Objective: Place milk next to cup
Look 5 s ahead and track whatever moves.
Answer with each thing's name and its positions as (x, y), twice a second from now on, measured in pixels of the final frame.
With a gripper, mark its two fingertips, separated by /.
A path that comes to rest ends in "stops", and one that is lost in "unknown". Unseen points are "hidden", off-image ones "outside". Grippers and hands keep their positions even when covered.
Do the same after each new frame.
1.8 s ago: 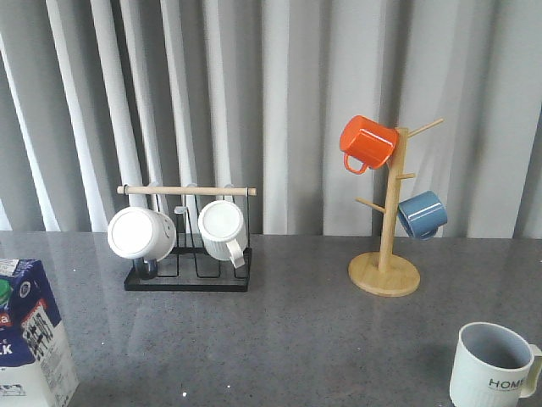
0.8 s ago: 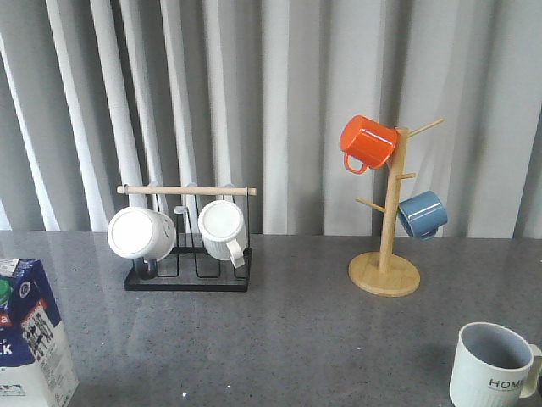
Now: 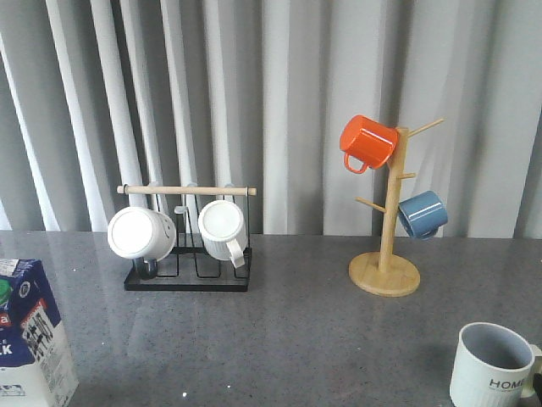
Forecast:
white HOME mug: (495, 367) (495, 367) (458, 365) (397, 361) (337, 360) (297, 365) (299, 367) (291, 369) stops
robot's right gripper: outside outside outside (499, 346)/(500, 346) (386, 357)/(388, 357) (346, 361)/(347, 361) (350, 367)/(352, 367) (334, 376)/(350, 374) (337, 371)/(355, 370) (338, 393)/(358, 389) (361, 371)/(384, 362)

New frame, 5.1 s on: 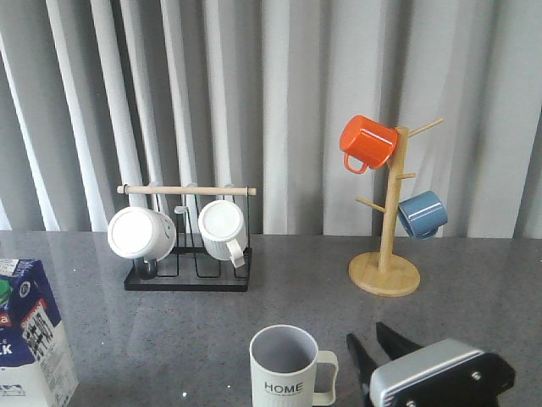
robot's left gripper: outside outside outside outside outside outside outside outside outside/(15, 271) outside/(13, 275) outside/(15, 288)
robot's right gripper: (376, 348)/(399, 339) (481, 319)/(504, 314) outside outside stops

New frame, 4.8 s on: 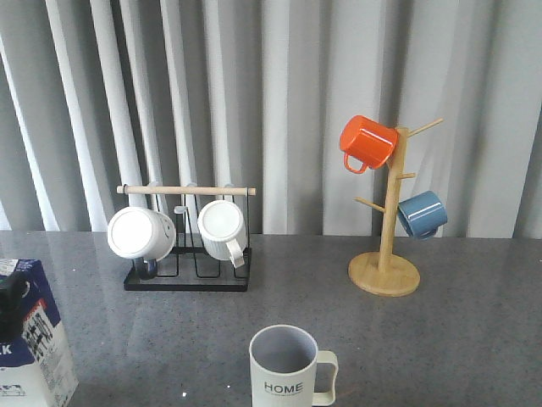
blue and white milk carton: (30, 339) (30, 339) (30, 339) (20, 338) (20, 338) (4, 319) (117, 282) (176, 315) (200, 336) (199, 341) (199, 341)
robot's left gripper: outside/(7, 277) outside/(18, 293) outside/(21, 307) outside/(10, 307) outside/(8, 307) outside (88, 253)/(124, 248) (167, 290)/(199, 286) (176, 316)/(208, 313) (177, 323)/(208, 319) (177, 323)/(208, 319)

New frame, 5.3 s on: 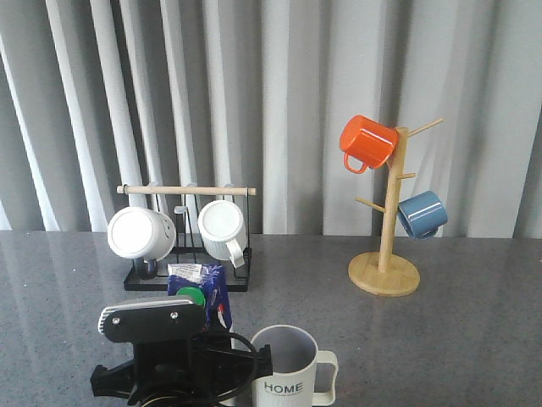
robot's left gripper: (177, 323)/(208, 319) (159, 329)/(211, 321) (151, 266)/(222, 264) (86, 153)/(88, 153) (102, 48)/(102, 48) (351, 308)/(351, 308) (106, 229)/(106, 229) outside outside outside outside

